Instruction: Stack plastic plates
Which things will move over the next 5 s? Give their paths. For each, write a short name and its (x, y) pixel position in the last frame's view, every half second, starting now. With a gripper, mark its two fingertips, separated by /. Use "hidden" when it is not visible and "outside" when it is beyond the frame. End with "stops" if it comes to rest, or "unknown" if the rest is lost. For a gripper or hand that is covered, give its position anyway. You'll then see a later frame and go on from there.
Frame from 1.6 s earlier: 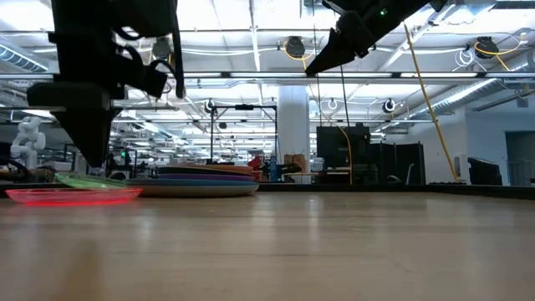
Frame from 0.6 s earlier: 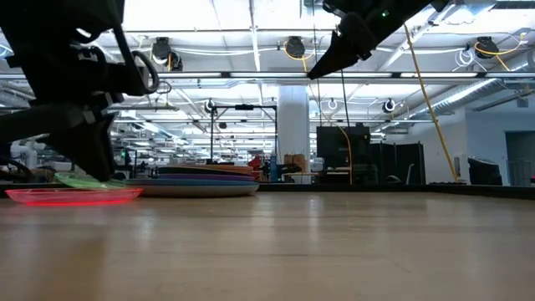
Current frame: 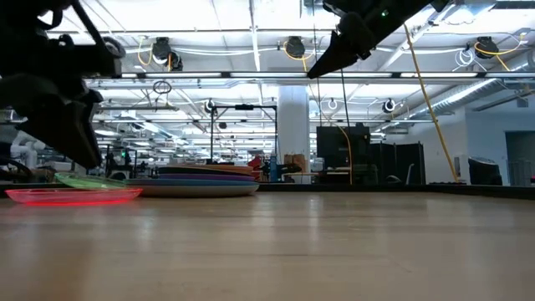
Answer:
translucent pink plastic plate: (74, 196) (74, 196) (74, 196) (74, 196) (74, 196) (75, 196) (78, 192) (97, 166) (135, 119) (185, 104) (204, 146)
robot's left gripper: (99, 164)/(94, 166) (100, 167)/(89, 175) (104, 180)/(93, 192) (93, 198)/(87, 207) (91, 198)/(88, 203) (92, 197)/(89, 202) (96, 195)/(96, 195) (104, 152)/(104, 152) (131, 93)/(131, 93) (188, 106)/(188, 106) (206, 134)/(205, 134)

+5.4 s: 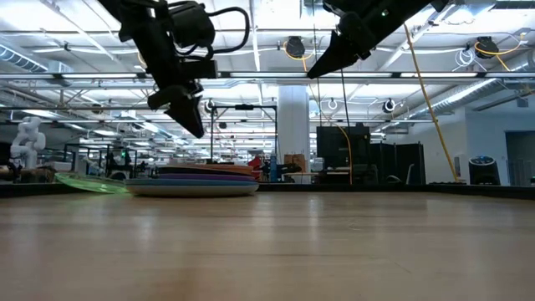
robot's left gripper: (204, 134)/(202, 136) (155, 145)/(157, 147) (124, 165)/(127, 167) (125, 173)/(128, 175) (100, 178)/(101, 181) (106, 177)/(107, 180) (95, 186)/(95, 187) (94, 184)/(95, 190) (100, 181)/(101, 188) (95, 183)/(95, 190) (88, 180)/(88, 186)
robot's right gripper: (309, 76)/(309, 76) (310, 77)/(310, 77) (310, 77)/(310, 77) (310, 77)/(311, 78) (312, 80)/(313, 80) (312, 82)/(312, 82) (311, 82)/(312, 82) (312, 82)/(312, 82) (312, 82)/(312, 82) (307, 79)/(308, 79) (301, 86)/(302, 85)

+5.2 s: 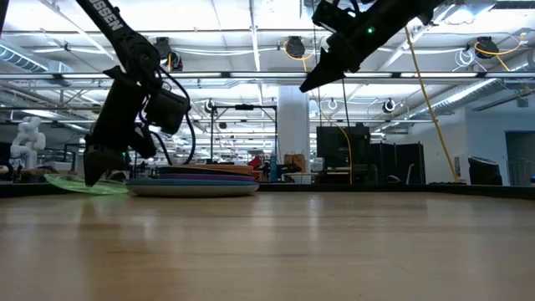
translucent green plastic plate: (86, 184) (79, 186) (79, 186) (79, 186) (79, 186) (79, 186) (79, 186) (74, 183) (78, 172) (103, 157) (173, 143)
robot's left gripper: (89, 179)/(88, 186) (88, 183)/(86, 189) (76, 171)/(73, 179) (108, 154)/(107, 162) (86, 151)/(83, 155) (79, 179)/(78, 186) (84, 183)/(85, 190) (77, 188)/(78, 192) (91, 180)/(91, 181) (115, 155)/(115, 156) (190, 131)/(190, 131)

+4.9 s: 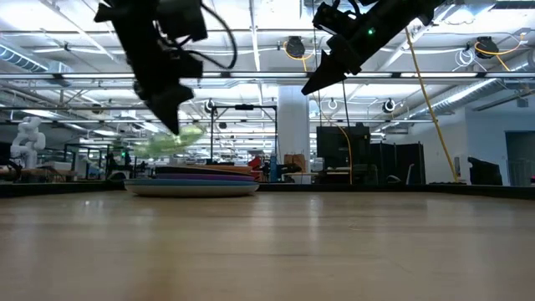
translucent green plastic plate: (169, 142) (189, 145) (201, 166) stops
robot's left gripper: (175, 134)/(175, 134) (197, 127)/(198, 128) (197, 127)/(199, 127) (212, 105)/(212, 106) (171, 54)/(171, 52) (138, 50)/(138, 48) (112, 71)/(107, 68) (63, 60)/(54, 56) (74, 63)/(66, 59) stops
robot's right gripper: (303, 92)/(304, 92) (304, 94)/(305, 93) (304, 94)/(305, 93) (305, 80)/(305, 80) (358, 40)/(357, 41) (400, 36)/(398, 38) (411, 72)/(410, 73) (406, 91)/(405, 92) (405, 101)/(404, 101) stops

